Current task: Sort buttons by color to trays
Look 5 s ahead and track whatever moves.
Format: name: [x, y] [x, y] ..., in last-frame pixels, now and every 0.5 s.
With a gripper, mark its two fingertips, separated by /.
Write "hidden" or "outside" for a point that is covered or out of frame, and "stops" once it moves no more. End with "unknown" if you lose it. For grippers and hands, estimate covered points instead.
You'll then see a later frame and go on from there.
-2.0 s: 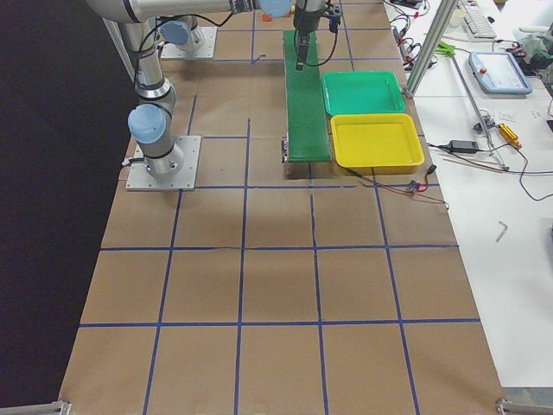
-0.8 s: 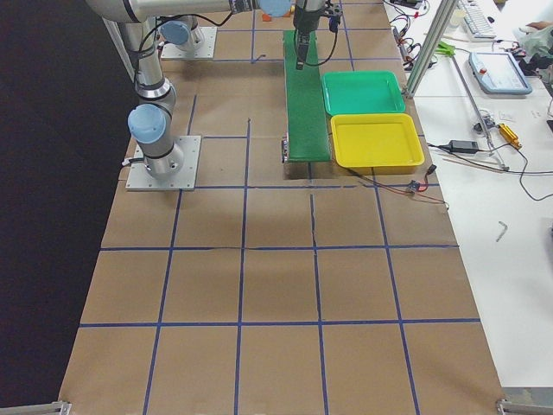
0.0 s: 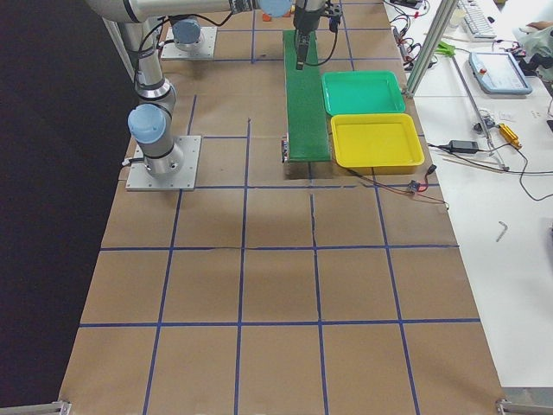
robot's left gripper: outside outside outside outside outside [277, 9]/[262, 9] [275, 14]/[259, 14] [272, 15]/[264, 15] [274, 9]/[266, 10] [287, 1]/[278, 1] [300, 3]/[290, 2]

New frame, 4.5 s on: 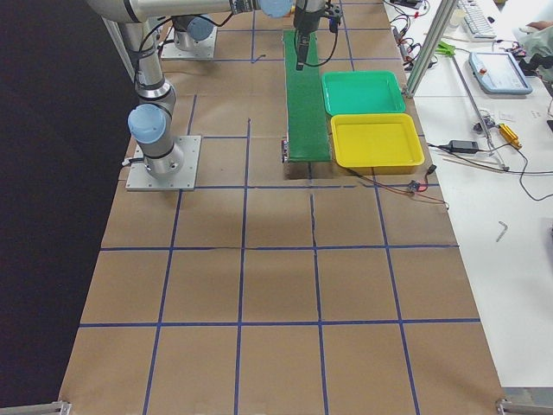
orange cylinder: hidden hidden hidden hidden hidden hidden hidden [302, 52] [302, 61] [303, 69] [303, 76]
robot's left gripper: [287, 1]/[278, 1] [300, 3]/[290, 3] [302, 19]/[292, 19] [303, 32]/[294, 32] [303, 35]/[294, 34] [310, 24]/[292, 23] [305, 10]/[289, 8] [301, 2]/[284, 0] outside outside/[272, 1] [277, 3]/[268, 8]
robot's right gripper: [300, 53]/[299, 70] [298, 53]/[298, 70] [289, 58]/[297, 75] [281, 58]/[299, 72] [276, 63]/[299, 71] [278, 66]/[302, 72] [270, 70]/[295, 73] stops

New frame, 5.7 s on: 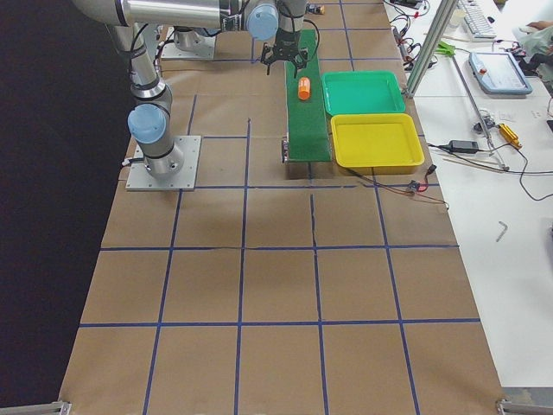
orange cylinder: [304, 88] [305, 97] [305, 105] [306, 114] [307, 122] [308, 131] [308, 144] [309, 157] [309, 170] [309, 183] [308, 193]
green push button: hidden hidden hidden hidden hidden hidden hidden [303, 59] [304, 64] [304, 71] [304, 80]
robot's left gripper: [271, 7]/[268, 9] outside/[269, 1] outside [294, 14]/[288, 14] [302, 36]/[296, 36] [305, 39]/[294, 39] [310, 24]/[294, 26] [310, 9]/[294, 12] [305, 7]/[289, 10] [295, 7]/[280, 5] [290, 11]/[274, 8]
robot's right gripper: [269, 74]/[293, 77] [270, 76]/[294, 79] [269, 76]/[294, 78] [268, 75]/[292, 77] [268, 73]/[293, 74] [270, 72]/[294, 72] [270, 72]/[294, 73] [272, 71]/[296, 72] [277, 72]/[300, 72] [284, 71]/[306, 69] [291, 75]/[312, 73]

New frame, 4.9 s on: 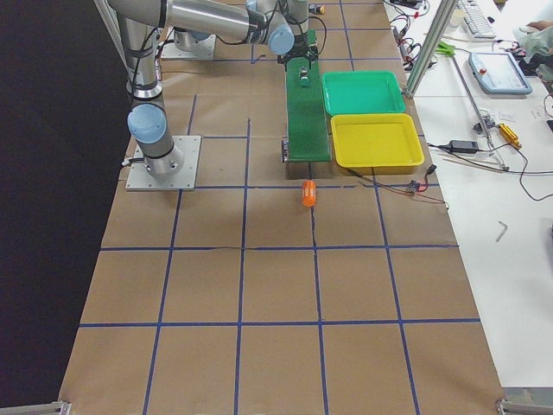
green push button: [304, 77] [305, 86] [306, 96] [306, 104] [311, 108] [323, 102] [335, 96] [342, 95] [345, 97] stops
robot's left gripper: [290, 11]/[275, 8] [289, 13]/[275, 10] [286, 15]/[278, 13] [288, 11]/[280, 9] [298, 12]/[289, 11] [303, 28]/[293, 28] [304, 38]/[294, 38] [309, 26]/[292, 26] [307, 8]/[291, 10] outside/[290, 2] outside/[300, 3]
robot's right gripper: [289, 72]/[311, 70] [292, 82]/[312, 81] [293, 93]/[314, 92] [296, 108]/[314, 107] [302, 113]/[311, 113] [309, 112]/[317, 111] [332, 96]/[340, 95] [346, 94]/[353, 92] [342, 88]/[358, 85] [325, 82]/[347, 80] [292, 75]/[316, 75]

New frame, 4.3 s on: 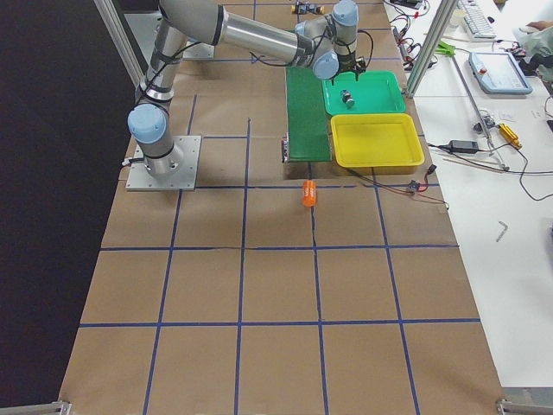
orange cylinder: hidden hidden [302, 69] [302, 74] [303, 82] [304, 90] [304, 98] [305, 106] [305, 115] [306, 125] [307, 135]
robot's left gripper: outside/[289, 2] outside/[295, 3] [320, 1]/[311, 8] [320, 9]/[312, 16] [317, 12]/[313, 15] [319, 10]/[315, 13] [316, 25]/[308, 26] [306, 39]/[298, 39] [305, 37]/[294, 36] [311, 24]/[293, 24] [307, 9]/[292, 12]
robot's right gripper: [333, 84]/[355, 81] [301, 76]/[324, 76] [285, 73]/[309, 73] stops

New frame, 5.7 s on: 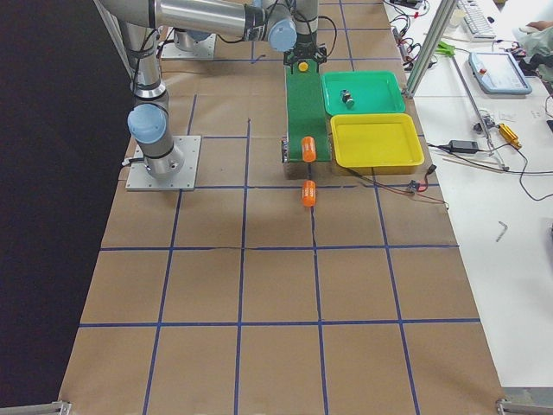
orange cylinder: [308, 149] [316, 169] [321, 183] stops
yellow push button: [302, 62] [303, 69] [304, 76] [304, 85] [305, 93] [305, 98] [306, 108] [319, 109] [329, 121] [339, 133] [347, 142]
yellow push button: hidden hidden hidden hidden [300, 9] [300, 9] [304, 13] hidden hidden hidden [298, 47]
robot's left gripper: [298, 6]/[290, 13] [297, 6]/[293, 15] [298, 6]/[294, 15] [297, 9]/[293, 17] [296, 12]/[293, 18] [297, 12]/[295, 15] [301, 14]/[298, 17] [303, 23]/[298, 26] [301, 37]/[294, 38] [306, 34]/[290, 36] [309, 8]/[294, 14]
robot's right gripper: [293, 73]/[316, 72] [296, 73]/[319, 72] [300, 70]/[321, 69] [297, 78]/[317, 77] [293, 91]/[314, 90] [294, 100]/[308, 101] [299, 107]/[309, 107] [317, 109]/[327, 108] [342, 122]/[352, 121] [346, 134]/[357, 133] [338, 112]/[362, 112]

